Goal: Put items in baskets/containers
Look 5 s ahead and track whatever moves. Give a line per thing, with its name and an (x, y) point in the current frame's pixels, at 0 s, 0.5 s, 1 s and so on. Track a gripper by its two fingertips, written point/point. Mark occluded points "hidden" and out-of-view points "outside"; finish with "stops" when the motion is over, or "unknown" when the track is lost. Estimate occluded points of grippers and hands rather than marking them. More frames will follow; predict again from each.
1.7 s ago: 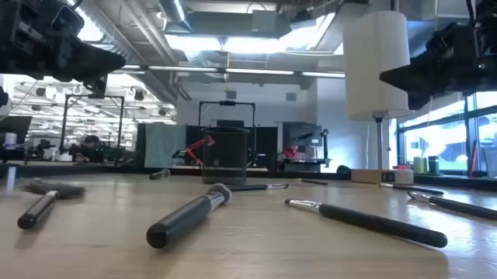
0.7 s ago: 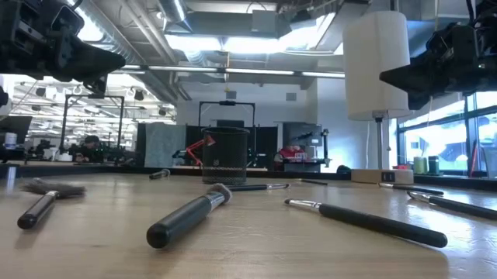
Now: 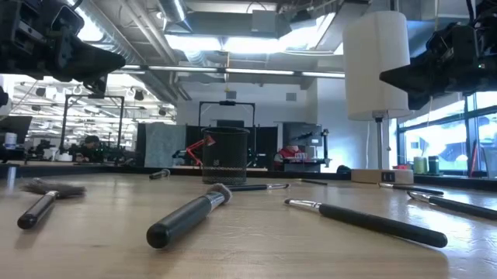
thin black makeup brush: (411, 188) (411, 188) (411, 188) (411, 188) (411, 188) (411, 188) (411, 188) (411, 188) (413, 188) (382, 161) (300, 107)
robot's left gripper: (124, 63)/(122, 61) (124, 63)/(122, 61) (126, 58)/(125, 56) (128, 25)/(126, 23) (131, 30)/(131, 28) (139, 64)/(140, 62) (150, 80)/(151, 79) (165, 95)/(167, 94) (168, 116)/(169, 116) (169, 121)/(170, 121) (176, 83)/(177, 82)
robot's right gripper: (379, 80)/(378, 80) (379, 80)/(378, 80) (379, 80)/(378, 80) (378, 76)/(378, 77) (372, 114)/(372, 115) (384, 145)/(385, 146) (372, 156)/(377, 159) (370, 177)/(376, 178) (378, 190)/(383, 190) (364, 181)/(364, 181) (276, 61)/(277, 61)

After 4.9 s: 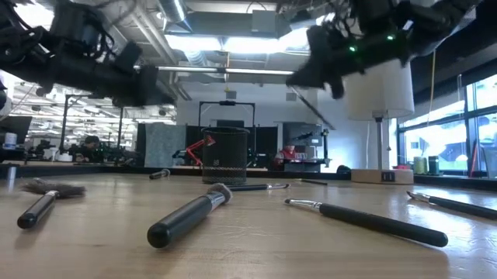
thin black makeup brush: (311, 107) (256, 107) (222, 116) (221, 138) (221, 150) stops
thin black makeup brush: (311, 181) (311, 181) (311, 181) (311, 181) (311, 181) (311, 181) (311, 181) (308, 174) (301, 157) (253, 113) (227, 118)
robot's left gripper: (175, 100)/(176, 100) (171, 89)/(172, 89) (164, 117)/(165, 117) (153, 126)/(159, 126) (154, 133)/(161, 131) (158, 127)/(165, 126) (160, 125)/(166, 125) (160, 124)/(167, 123) (160, 124)/(166, 123) (158, 128)/(165, 128) (158, 123)/(165, 122)
robot's right gripper: (284, 81)/(284, 81) (227, 61)/(227, 61) (216, 86)/(216, 87) (219, 103)/(226, 103) (271, 124)/(277, 123) (291, 168)/(297, 167) (294, 176)/(300, 175) (295, 180)/(297, 179) (283, 157)/(283, 157) (225, 76)/(225, 76) (222, 87)/(222, 87)

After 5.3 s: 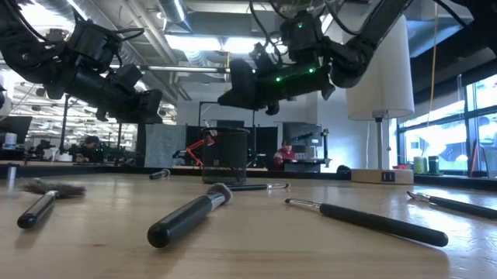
thick black makeup brush: (160, 174) (160, 174) (160, 174) (161, 170) (163, 161) (172, 120) (204, 49) (239, 62) (234, 104) (224, 129) (220, 140)
robot's left gripper: (155, 123)/(162, 122) (145, 138)/(153, 138) (156, 144)/(166, 143) (161, 167)/(174, 166) (160, 176)/(164, 176) (179, 115)/(180, 115) (208, 35)/(209, 34) (244, 42)/(245, 42) (239, 87)/(239, 87) (225, 97)/(228, 97) (222, 79)/(230, 80)
robot's right gripper: (219, 101)/(221, 102) (254, 78)/(260, 80) (288, 95)/(293, 97) (280, 138)/(284, 138) (269, 135)/(274, 137) (274, 135)/(278, 136) (283, 136)/(287, 139) (275, 112)/(279, 115) (278, 119)/(282, 121) (278, 119)/(282, 122) (281, 126)/(285, 129)

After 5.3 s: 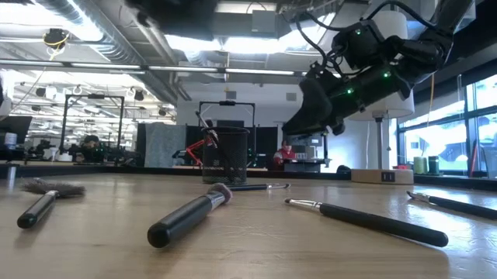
black makeup brush with small head: (54, 184) (54, 184) (54, 184) (54, 184) (54, 184) (54, 184) (54, 184) (52, 184) (46, 184) (42, 184) (41, 184)
robot's left gripper: (204, 39)/(212, 40) (135, 105)/(135, 104) (89, 125)/(84, 125) (69, 152)/(50, 156) (54, 159)/(35, 161) (49, 164)/(35, 166) (50, 169)/(38, 172) (42, 163)/(26, 166) (29, 175)/(10, 179) (18, 150)/outside (7, 176)/outside
robot's right gripper: (282, 130)/(286, 132) (275, 117)/(278, 121) (275, 116)/(278, 120) (280, 128)/(282, 131) stops

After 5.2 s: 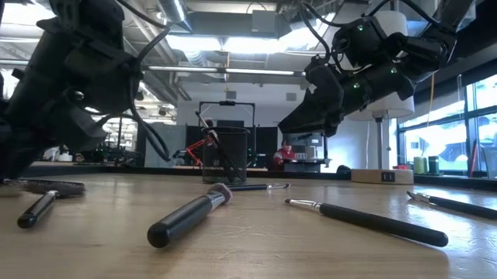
black makeup brush with small head: (40, 184) (85, 139) (191, 71) (212, 95) (218, 121) (225, 140) (230, 151) stops
slim black brush with silver ferrule: (255, 187) (255, 187) (255, 187) (255, 187) (255, 187) (255, 187) (255, 187) (253, 187) (256, 183) (272, 152) (271, 118)
robot's left gripper: (8, 180)/outside (74, 135)/(74, 135) (180, 65)/(180, 65) (201, 85)/(201, 85) (205, 97)/(204, 98) (210, 83)/(201, 92) (187, 89)/(188, 94) (150, 122)/(150, 127) (146, 124)/(147, 128) (150, 121)/(154, 125) (151, 120)/(155, 124)
robot's right gripper: (279, 127)/(281, 130) (279, 127)/(281, 130) (279, 127)/(281, 131) (280, 129)/(282, 133) (282, 133)/(284, 136) (289, 140)/(289, 144) (295, 162)/(290, 161) (289, 190)/(283, 187) (290, 187)/(289, 187) (300, 139)/(300, 138) (292, 97)/(292, 97)

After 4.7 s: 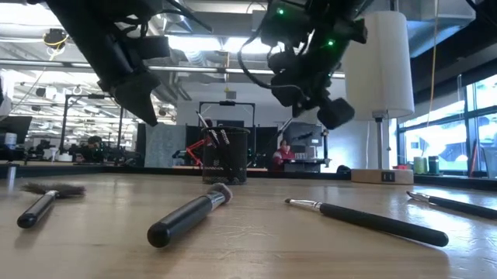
slim black brush with silver ferrule: (278, 133) (267, 108) (245, 109) (249, 121) (228, 108) (232, 118) (225, 144) (224, 149) stops
fan makeup brush: (47, 201) (47, 201) (47, 201) (47, 201) (47, 201) (47, 201) (47, 201) (47, 201) (48, 201) (84, 180) (144, 147)
robot's left gripper: (151, 120)/(155, 124) (151, 120)/(155, 124) (148, 123)/(153, 126) (138, 133)/(142, 137) (137, 134)/(141, 138) (138, 132)/(142, 136) (133, 138)/(137, 142) (98, 155)/(91, 160) (73, 164)/(46, 165) (39, 196)/(35, 197) (183, 70)/(183, 70)
robot's right gripper: (296, 116)/(296, 115) (283, 86)/(283, 86) (260, 88)/(260, 88) (256, 89)/(256, 89) (243, 81)/(243, 81) (245, 93)/(245, 93) (243, 105)/(236, 98) (281, 81)/(280, 81) (317, 53)/(309, 61) (314, 63)/(309, 71) (327, 108)/(327, 109)

